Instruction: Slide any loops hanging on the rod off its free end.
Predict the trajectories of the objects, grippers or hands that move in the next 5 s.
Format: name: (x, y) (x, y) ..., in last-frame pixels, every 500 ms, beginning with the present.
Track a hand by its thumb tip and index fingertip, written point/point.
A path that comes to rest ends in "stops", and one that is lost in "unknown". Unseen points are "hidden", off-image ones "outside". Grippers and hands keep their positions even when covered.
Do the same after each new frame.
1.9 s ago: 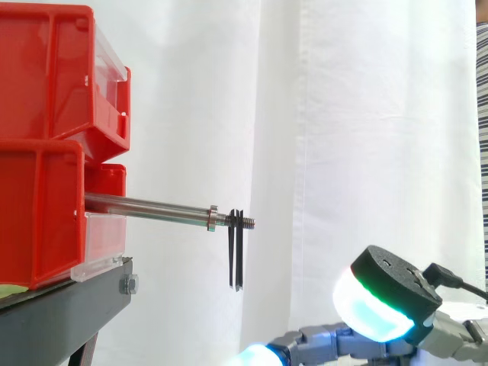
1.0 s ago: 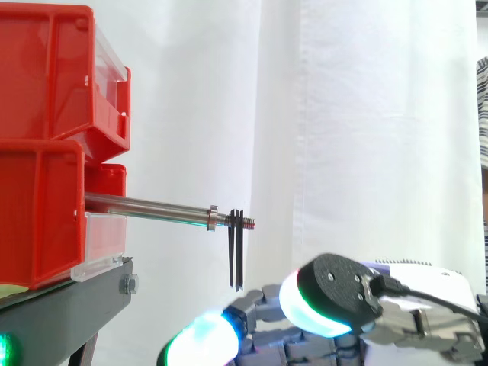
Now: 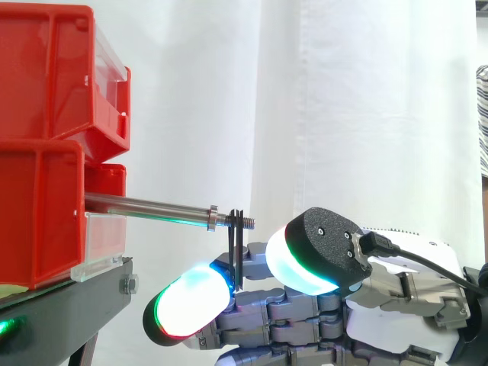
black rectangular loop: (232, 249) (235, 248) (238, 248) (247, 246) (245, 246) (242, 247) (238, 249) (245, 247) (254, 243) stops
black rectangular loop: (237, 250) (241, 250) (244, 249) (251, 247) (248, 248) (244, 248) (241, 249) (247, 247) (256, 245) stops
black rectangular loop: (241, 249) (245, 249) (249, 249) (255, 246) (251, 247) (247, 248) (244, 249) (251, 246) (260, 244) stops
five-fingered robot hand: (273, 256)/(175, 320) (273, 250)/(186, 316) (273, 244)/(197, 313) (253, 232)/(217, 291) (253, 234)/(215, 297) (261, 231)/(198, 303) (265, 233)/(188, 304) (269, 253)/(220, 306) (268, 261)/(246, 302) (268, 251)/(254, 298) (268, 246)/(254, 298)

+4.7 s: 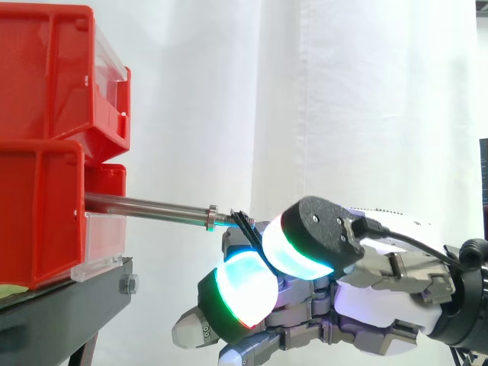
black rectangular loop: (254, 246) (256, 244) (258, 242) (260, 240) (271, 243) (326, 234) (341, 209) (348, 175) (328, 172) (318, 148) (313, 146)
black rectangular loop: (257, 246) (257, 246) (257, 247) (258, 248) (279, 259) (330, 241) (346, 214) (354, 181) (341, 175) (333, 153) (327, 149)
black rectangular loop: (262, 245) (263, 245) (264, 245) (265, 245) (285, 256) (337, 239) (353, 213) (359, 184) (355, 180) (348, 162) (345, 154)
five-fingered robot hand: (269, 245)/(254, 297) (267, 247)/(254, 299) (264, 249)/(255, 300) (262, 252)/(255, 301) (290, 264)/(288, 308) (345, 236)/(342, 281) (358, 209)/(352, 249) (362, 181)/(345, 210) (348, 156)/(335, 194) (339, 141)/(326, 175) (332, 130)/(323, 168)

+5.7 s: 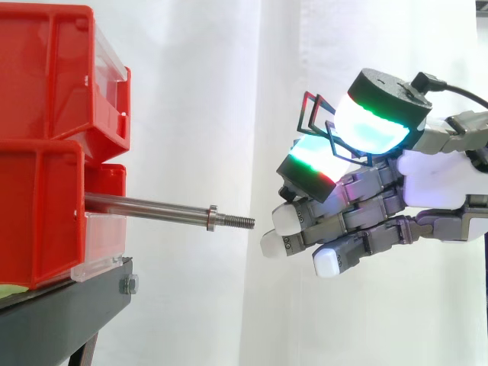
black rectangular loop: (331, 123) (313, 130) (312, 124) (312, 125) (308, 117) (307, 109) (305, 105) (304, 101) (306, 101) stops
black rectangular loop: (341, 126) (335, 132) (339, 133) (339, 132) (335, 123) (331, 112) (330, 109) (330, 108) (334, 108) stops
black rectangular loop: (348, 143) (347, 138) (347, 135) (348, 134) (344, 126) (339, 115) (338, 112) (338, 111) (341, 110) stops
five-fingered robot hand: (341, 125)/(322, 154) (331, 113)/(322, 149) (335, 111)/(321, 144) (334, 108)/(321, 143) (328, 100)/(317, 135) (322, 90)/(316, 126) (321, 87)/(314, 123) (321, 85)/(313, 122) (325, 80)/(316, 120) (326, 78)/(318, 120) (321, 75)/(318, 118)

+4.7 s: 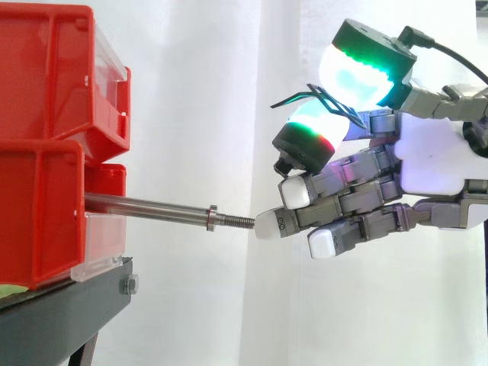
black rectangular loop: (307, 101) (309, 98) (306, 98) (310, 117) (314, 137) (318, 153) stops
black rectangular loop: (335, 106) (333, 103) (332, 105) (339, 121) (346, 137) (350, 149) (349, 147) (348, 146) (349, 148) stops
black rectangular loop: (342, 108) (338, 105) (339, 109) (346, 123) (353, 137) (358, 147) (354, 144) (352, 142) (354, 144) (355, 146) (356, 148)
five-fingered robot hand: (326, 77)/(318, 120) (317, 74)/(317, 117) (319, 75)/(316, 117) (324, 94)/(322, 131) (330, 112)/(328, 146) (333, 127)/(333, 157) (327, 125)/(333, 156) (322, 124)/(333, 155) (325, 124)/(333, 156) (328, 125)/(334, 157) (331, 123)/(334, 158)

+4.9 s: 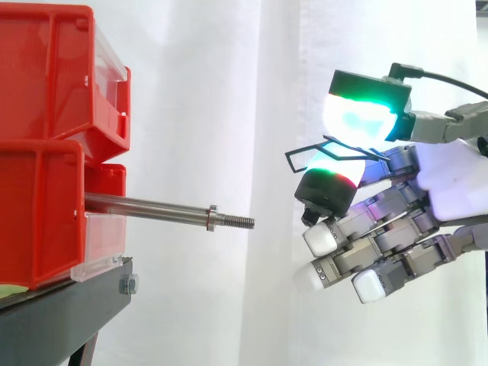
black rectangular loop: (350, 151) (346, 152) (342, 153) (343, 154) (345, 155) (344, 155) (343, 155) (345, 153) (342, 152) (338, 153) (334, 154)
black rectangular loop: (357, 148) (354, 149) (352, 150) (352, 152) (353, 153) (351, 150) (350, 149) (349, 150) (347, 151) (345, 151) (342, 152)
five-fingered robot hand: (331, 125)/(335, 158) (331, 117)/(332, 159) (330, 109)/(329, 161) (331, 117)/(329, 161) (332, 124)/(330, 162) (327, 125)/(330, 162) (324, 129)/(330, 162) (321, 132)/(331, 165) (319, 130)/(328, 164) (316, 128)/(322, 162) (313, 126)/(317, 160)

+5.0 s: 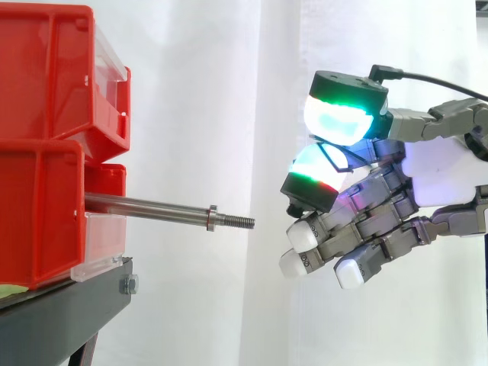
black rectangular loop: (334, 154) (334, 157) (332, 160) (329, 161) (325, 161) (321, 165) (325, 173) (332, 186) (339, 199) (346, 211) (347, 212)
black rectangular loop: (342, 152) (344, 156) (345, 159) (343, 160) (340, 161) (338, 165) (343, 175) (350, 186) (357, 197) (364, 209) (364, 207)
five-fingered robot hand: (313, 126)/(317, 160) (314, 128)/(316, 160) (314, 129)/(315, 160) (312, 130)/(311, 159) (310, 131)/(307, 159) (313, 138)/(306, 160) (314, 146)/(307, 169) (320, 156)/(312, 180) (325, 167)/(317, 190) (331, 178)/(322, 201) (332, 177)/(324, 203)

